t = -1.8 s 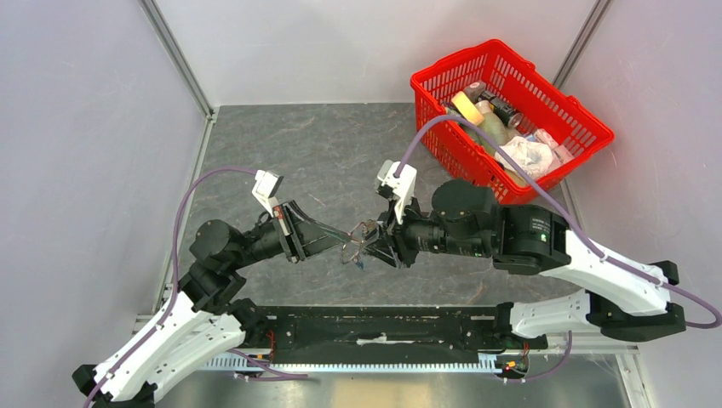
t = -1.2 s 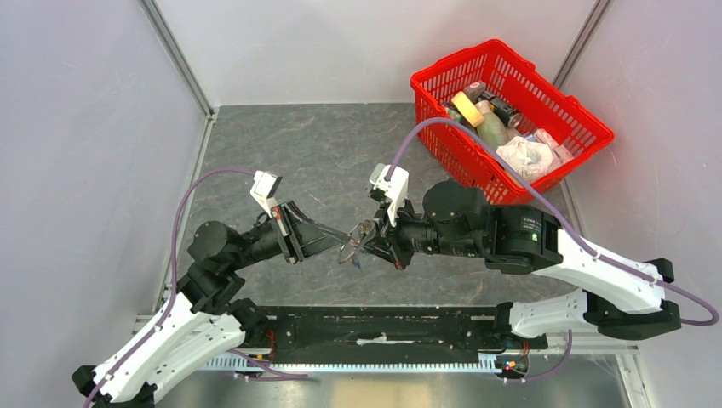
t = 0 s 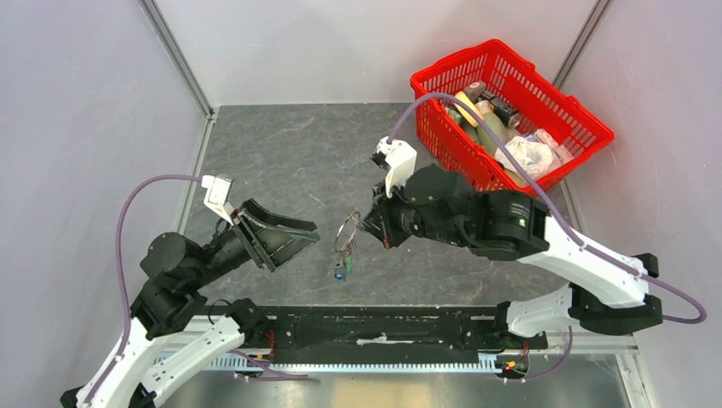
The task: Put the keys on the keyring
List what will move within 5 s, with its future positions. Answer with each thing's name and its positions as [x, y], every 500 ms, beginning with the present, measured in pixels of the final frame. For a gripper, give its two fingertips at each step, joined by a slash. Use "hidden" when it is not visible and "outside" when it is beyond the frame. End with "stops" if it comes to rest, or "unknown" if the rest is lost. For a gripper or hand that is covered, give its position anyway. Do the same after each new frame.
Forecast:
large metal keyring with keys: [346, 239] [346, 226] [346, 220] [342, 225] [338, 225] [340, 226] [343, 228] [344, 228] [345, 228] [348, 228] [352, 236]
robot's left gripper: [316, 223]/[319, 233] [330, 228]/[331, 234] [337, 231]/[344, 232] [336, 230]/[344, 230] [336, 224]/[343, 221] [337, 218]/[341, 212] [346, 214]/[347, 209] [347, 211]/[348, 209] [348, 210]/[348, 210] [351, 212]/[351, 211] [352, 218]/[352, 217]
robot's right gripper: [362, 222]/[362, 222] [364, 197]/[364, 197] [353, 214]/[353, 214] [355, 218]/[355, 218] [349, 220]/[349, 220] [351, 221]/[351, 221] [350, 221]/[350, 221] [352, 224]/[352, 224] [351, 223]/[351, 223] [354, 223]/[356, 224] [360, 221]/[367, 222]

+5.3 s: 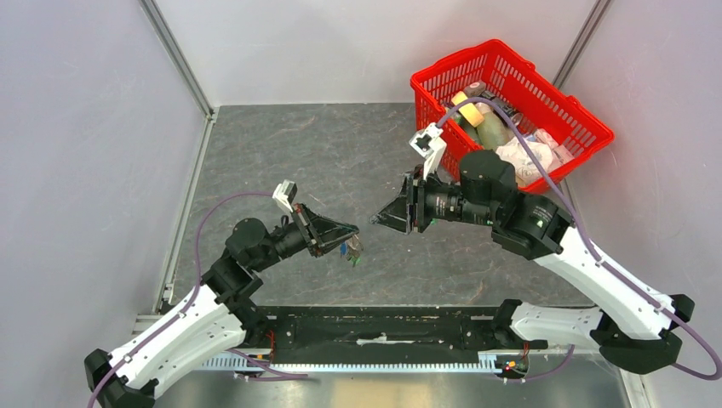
large metal keyring with keys: [353, 245] [353, 251] [354, 256] [354, 260] [353, 261] [352, 261] [351, 261] [351, 263] [357, 252] [359, 240] [357, 230]
robot's left gripper: [356, 228]/[356, 228] [359, 240]/[360, 240] [360, 243]/[360, 242] [359, 243]/[359, 243] [358, 243]/[358, 243] [357, 245]/[357, 245] [357, 246]/[357, 245] [356, 246]/[356, 245] [350, 245]/[347, 237] [338, 238]/[336, 234] [334, 224]/[332, 220]
robot's right gripper: [371, 218]/[377, 213] [375, 277]/[375, 261] [360, 280]/[357, 269] [358, 269]/[355, 258] [355, 264]/[353, 257] [353, 263]/[351, 258] [352, 260]/[351, 258] [350, 257]/[350, 257] [359, 242]/[359, 242] [361, 214]/[361, 214] [363, 204]/[363, 204]

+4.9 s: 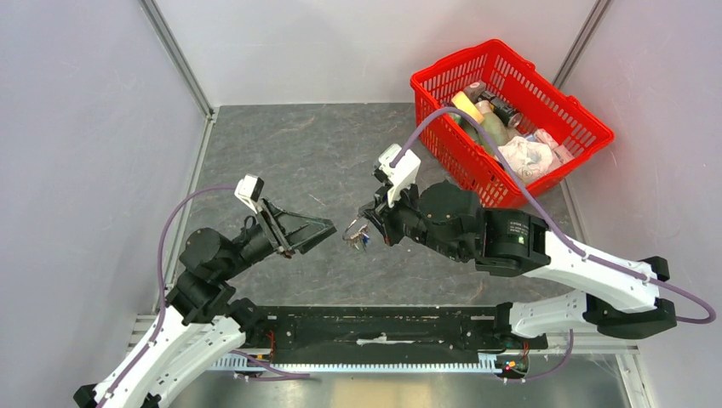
large metal keyring with keys: [357, 231] [358, 226] [351, 229] [344, 231] [343, 227] [343, 229] [337, 232] [337, 230] [336, 227] stops
robot's left gripper: [335, 226]/[331, 220] [331, 210]/[341, 219] [326, 205]/[339, 223] [328, 201]/[340, 221] [333, 202]/[344, 218] [336, 205]/[344, 216] [335, 204]/[344, 215] [334, 202]/[343, 215] [339, 207]/[339, 207] stops
robot's right gripper: [362, 207]/[362, 207] [362, 195]/[362, 195] [354, 203]/[354, 203] [345, 205]/[345, 205] [339, 204]/[339, 204] [339, 205]/[339, 205] [339, 205]/[339, 205] [338, 205]/[338, 205] [337, 203]/[337, 203] [333, 203]/[338, 201] [356, 195]/[370, 189]

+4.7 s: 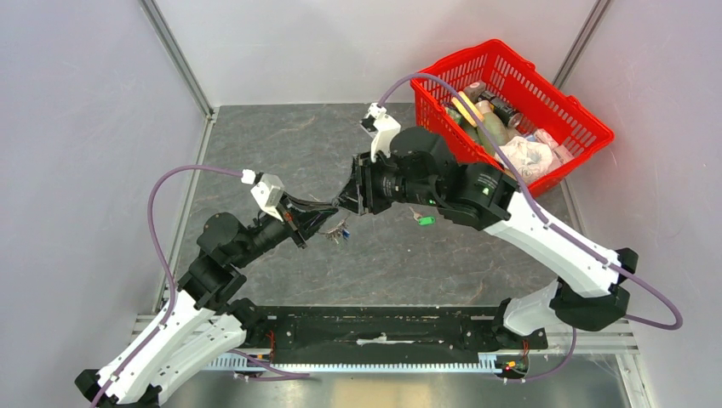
robot's right gripper: [335, 201]/[345, 197] [385, 195]/[402, 191] [424, 215]/[437, 215] [417, 215]/[426, 216] [418, 217]/[425, 218] [419, 218]/[423, 218] [421, 219]/[421, 219] [424, 205]/[424, 205] [404, 210]/[404, 210] [380, 228]/[380, 228] [356, 213]/[356, 213]

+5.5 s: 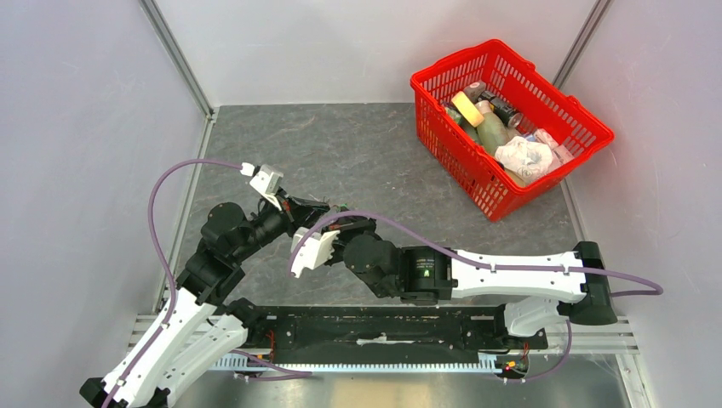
robot's right gripper: [341, 207]/[341, 207] [338, 204]/[338, 204] [334, 207]/[334, 207] [334, 207]/[334, 207] [334, 206]/[334, 206] [331, 204]/[331, 204] [329, 203]/[329, 203] [329, 200]/[329, 200] [331, 197]/[331, 197] stops

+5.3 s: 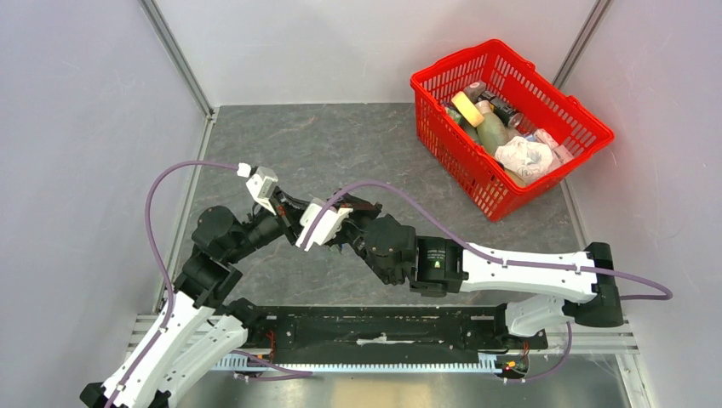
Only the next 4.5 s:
large metal keyring with keys: [334, 230] [339, 232] [343, 233] [341, 237] [339, 242] [339, 244] [348, 240] [357, 236] [370, 231] [380, 227]
key with green tag: hidden hidden [346, 214] [344, 219] [341, 223] [339, 226] [339, 228] [339, 229] [364, 251] [373, 242]
robot's left gripper: [332, 208]/[332, 208] [344, 218]/[344, 218] [347, 217]/[347, 217] [346, 218]/[346, 218] [342, 224]/[342, 224] [340, 226]/[340, 226] [338, 228]/[338, 228] [337, 224]/[337, 229] [327, 223]/[333, 232] [317, 224]/[325, 231]
robot's right gripper: [337, 190]/[338, 188] [353, 187]/[354, 186] [371, 193]/[379, 186] [379, 206]/[395, 195] [364, 243]/[383, 222] [346, 253]/[361, 230] [353, 241]/[353, 241] [373, 232]/[373, 232] [390, 218]/[390, 218] [399, 225]/[399, 225]

